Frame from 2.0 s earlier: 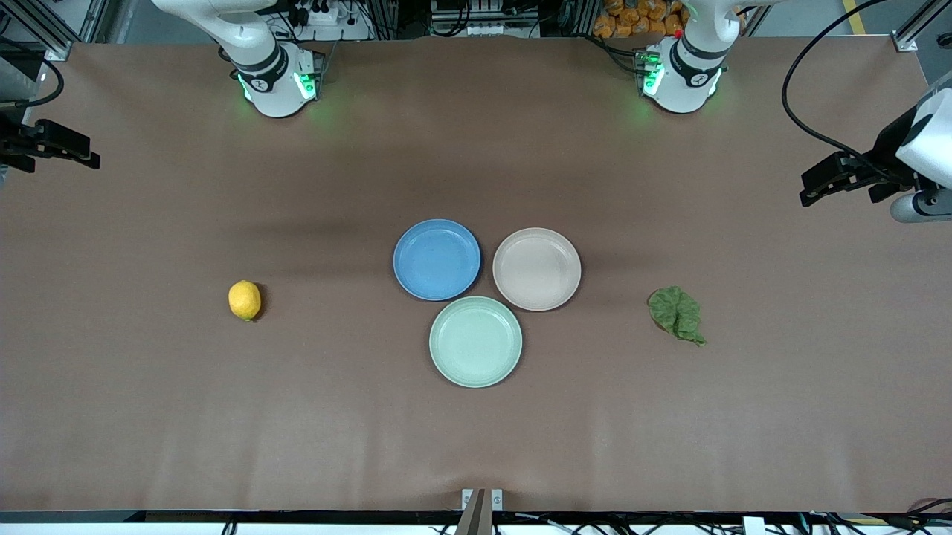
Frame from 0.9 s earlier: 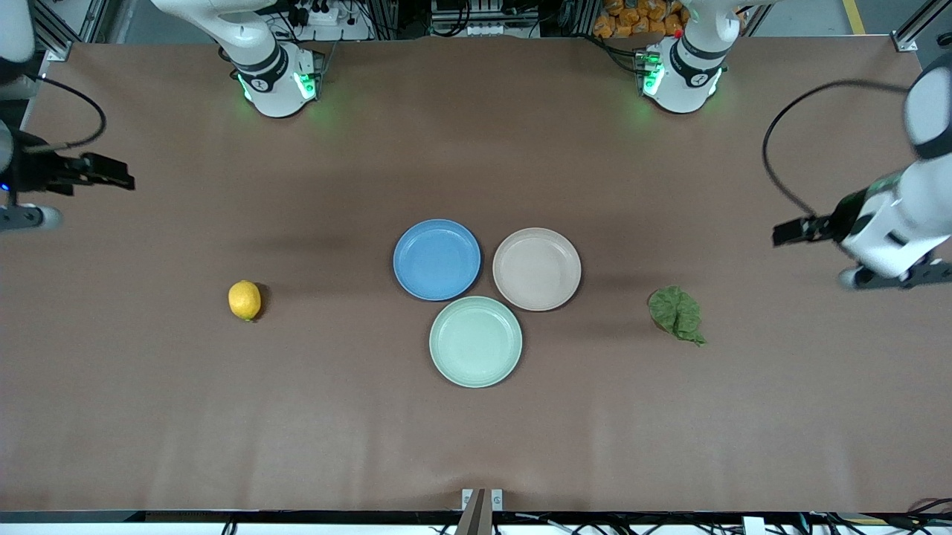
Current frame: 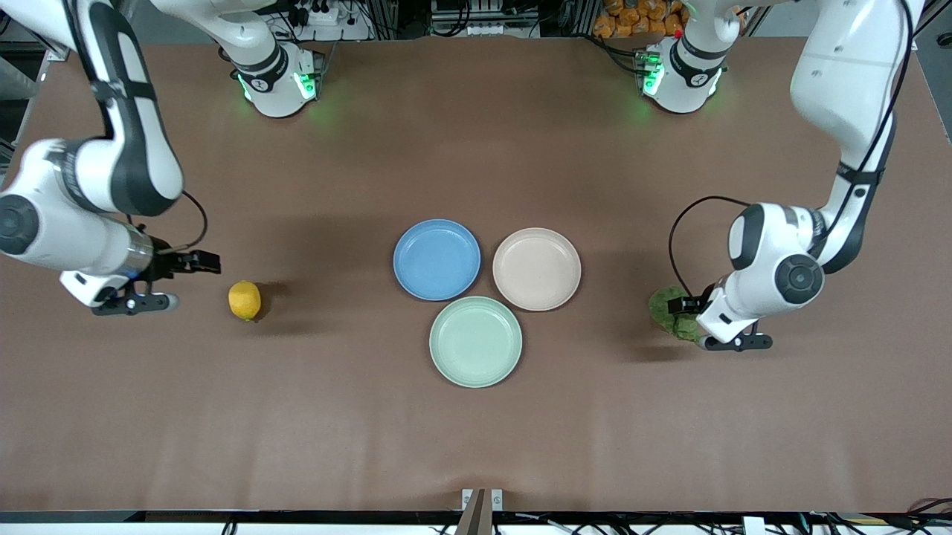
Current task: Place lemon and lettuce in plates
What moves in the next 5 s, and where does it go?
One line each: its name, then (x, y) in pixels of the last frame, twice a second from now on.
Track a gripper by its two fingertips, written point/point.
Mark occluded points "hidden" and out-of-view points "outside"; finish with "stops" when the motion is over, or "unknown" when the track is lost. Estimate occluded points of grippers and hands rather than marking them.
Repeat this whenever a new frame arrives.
yellow lemon: (244, 300) (244, 300) (244, 300) (250, 300) (256, 300) (287, 294) (347, 280) (407, 266) (422, 262) (427, 261) (431, 260)
green lettuce leaf: (677, 314) (677, 314) (681, 311) (652, 301) (620, 291) (590, 283) (564, 279) (537, 274) stops
robot's left gripper: (674, 310)/(713, 309) (669, 320)/(702, 318) (671, 319)/(678, 319) (685, 326)/(686, 326) (636, 315)/(638, 314) (573, 281)/(574, 280) (547, 267)/(554, 262) (559, 294)/(592, 274) (652, 317)/(697, 302) (726, 294)/(779, 281) (758, 232)/(819, 222)
robot's right gripper: (173, 274)/(217, 269) (204, 297)/(244, 293) (217, 305)/(256, 301) (231, 305)/(264, 301) (238, 304)/(262, 300) (283, 301)/(308, 297) (351, 281)/(376, 279) (400, 260)/(424, 259) (422, 265)/(445, 264) (413, 264)/(450, 264) (390, 270)/(431, 268)

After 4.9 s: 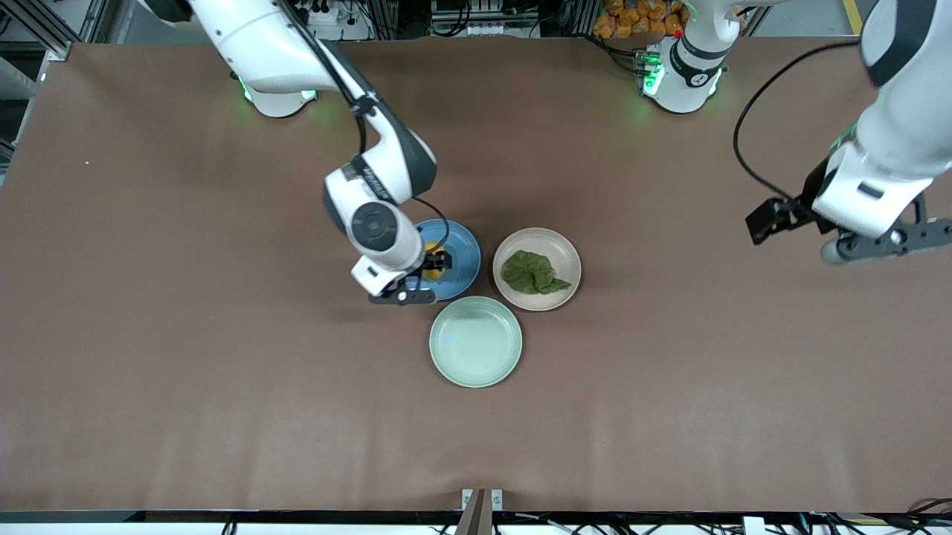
robot's left gripper: (756, 241)/(816, 230) (779, 211)/(839, 201) (779, 204)/(840, 194) (776, 203)/(837, 194) (776, 202)/(837, 194) (785, 198)/(849, 199) (785, 198)/(849, 198) (789, 199)/(853, 198) stops
robot's right gripper: (399, 267)/(439, 266) (319, 295)/(362, 286) (223, 319)/(270, 302) (156, 299)/(207, 284) (96, 248)/(151, 236) (76, 215)/(133, 208) (58, 205)/(116, 206) (32, 202)/(95, 205) stops

